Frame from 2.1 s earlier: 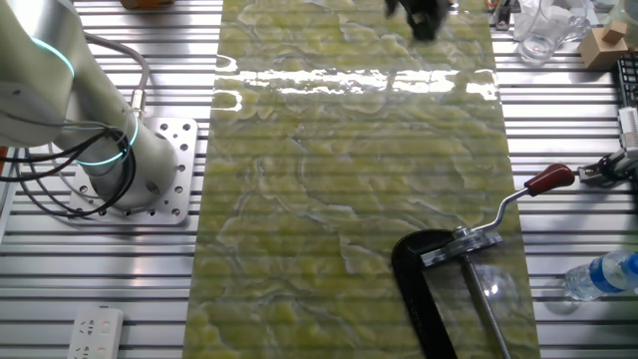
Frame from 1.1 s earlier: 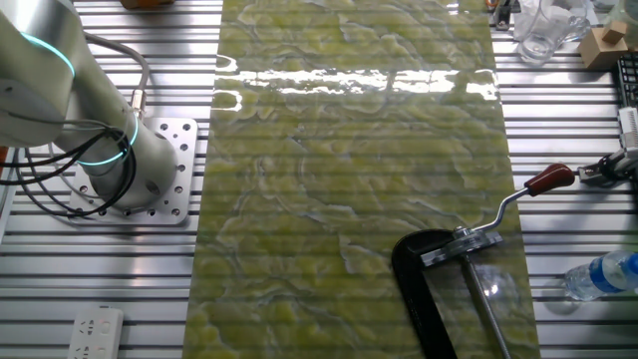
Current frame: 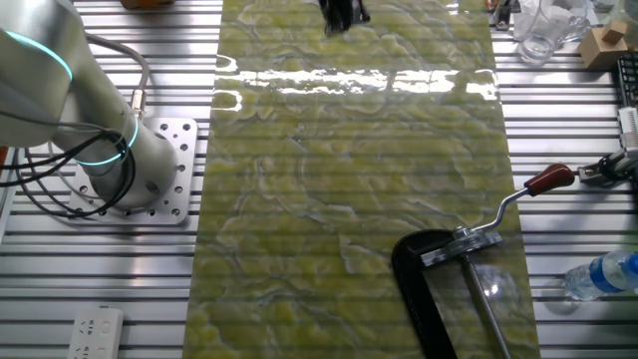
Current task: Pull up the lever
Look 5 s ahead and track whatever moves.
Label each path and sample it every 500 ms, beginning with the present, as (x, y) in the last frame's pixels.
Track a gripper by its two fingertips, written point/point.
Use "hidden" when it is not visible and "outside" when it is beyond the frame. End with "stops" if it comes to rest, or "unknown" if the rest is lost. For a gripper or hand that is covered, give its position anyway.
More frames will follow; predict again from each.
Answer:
gripper: (331, 31)/(331, 31) (329, 62)/(329, 62) (339, 75)/(339, 75) (379, 101)/(379, 101) (399, 99)/(399, 99) (399, 96)/(399, 96) (401, 93)/(401, 93) (402, 93)/(402, 93) (403, 93)/(403, 93) (412, 115)/(412, 115) (409, 130)/(409, 130)

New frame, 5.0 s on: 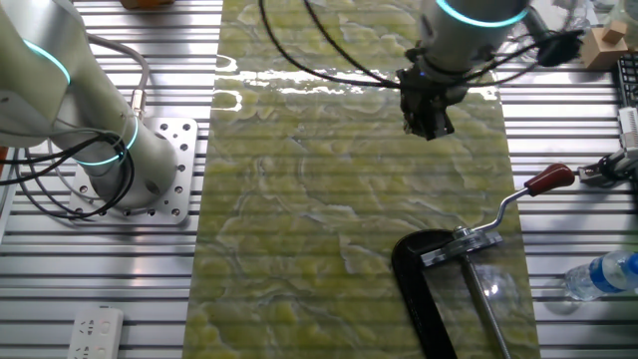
gripper: (410, 130)/(410, 130) (410, 130)/(410, 130) (412, 134)/(412, 134) (445, 174)/(447, 178) (471, 181)/(477, 191) (475, 190)/(481, 199) (478, 187)/(482, 195) (479, 191)/(479, 191) (488, 197)/(490, 200) (497, 190)/(512, 208) (498, 186)/(513, 203)

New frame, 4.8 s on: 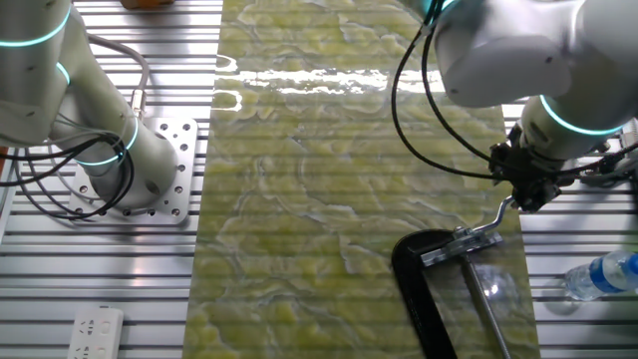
metal lever with red handle: (500, 214) (500, 214) (500, 213) (500, 212) (500, 213) (500, 212) (499, 208) (497, 203) (496, 202) (495, 202) (493, 207)
gripper: (497, 185)/(512, 203) (500, 186)/(515, 203) (506, 188)/(518, 200) (511, 194)/(515, 198) (512, 194)/(516, 198) (510, 193)/(514, 198) (511, 188)/(515, 193) (508, 181)/(511, 185) stops

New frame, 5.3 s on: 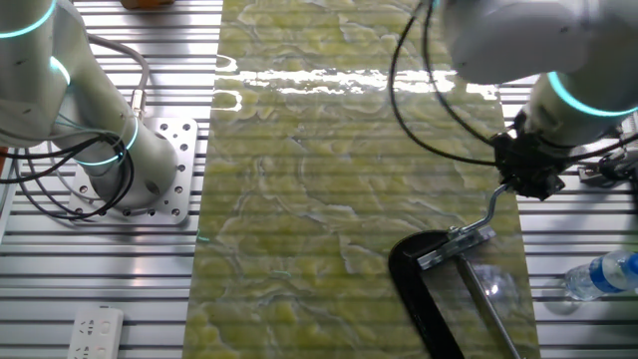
gripper: (505, 183)/(509, 188) (501, 184)/(504, 189) (497, 188)/(501, 192) (495, 186)/(499, 190) (492, 185)/(495, 190) (491, 188)/(495, 193) (491, 185)/(495, 189) (488, 171)/(505, 189) (510, 162)/(519, 172) (522, 142)/(530, 152) (521, 143)/(529, 153)

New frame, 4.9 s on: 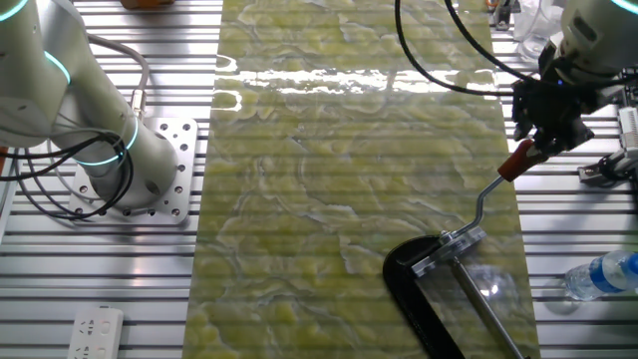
gripper: (520, 142)/(529, 151) (515, 160)/(524, 170) (505, 170)/(514, 180) (502, 161)/(523, 182) (499, 156)/(525, 183) (495, 171)/(513, 188) (494, 170)/(515, 191) (501, 167)/(519, 184) (499, 166)/(524, 190) (491, 169)/(517, 194) (489, 178)/(508, 195)

